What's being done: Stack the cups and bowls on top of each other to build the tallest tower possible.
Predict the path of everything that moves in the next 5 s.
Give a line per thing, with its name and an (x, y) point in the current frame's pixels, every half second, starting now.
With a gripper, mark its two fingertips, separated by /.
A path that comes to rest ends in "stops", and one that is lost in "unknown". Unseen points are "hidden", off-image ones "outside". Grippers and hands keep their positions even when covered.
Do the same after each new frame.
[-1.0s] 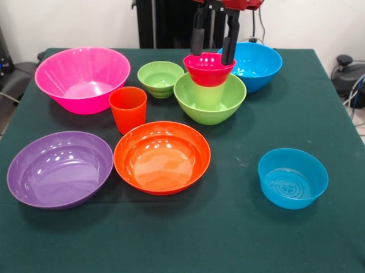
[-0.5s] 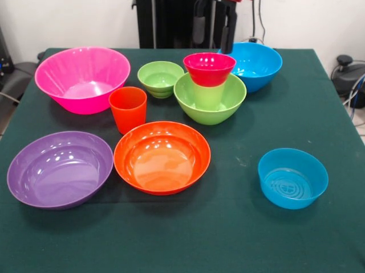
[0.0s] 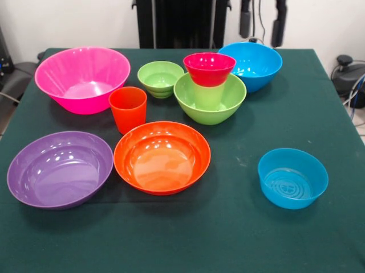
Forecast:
gripper: (272, 44)/(249, 36) (295, 49)/(272, 42) (297, 72)/(275, 64) (277, 84)/(260, 75) (279, 78)/(264, 68) (273, 80)/(260, 69) (259, 98)/(248, 87) (259, 98)/(249, 87) (271, 85)/(260, 74) (281, 65)/(269, 54) (280, 73)/(268, 62)

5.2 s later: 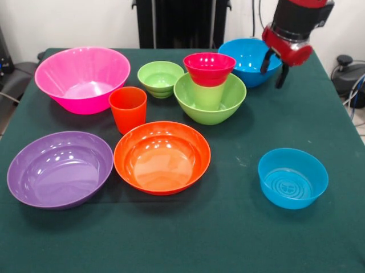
large blue bowl: (250, 63) (250, 62) (249, 59) (247, 56) (247, 56) (247, 56) (247, 56) (243, 52) (238, 49) (250, 46) (258, 31)
gripper: (276, 85)/(265, 74) (269, 95)/(259, 84) (274, 91)/(264, 81) (276, 77)/(266, 66) (275, 63)/(266, 52) (278, 59)/(270, 47) (273, 63)/(267, 51) (246, 71)/(242, 58) (236, 67)/(236, 67) (252, 63)/(252, 63) (267, 43)/(267, 43)

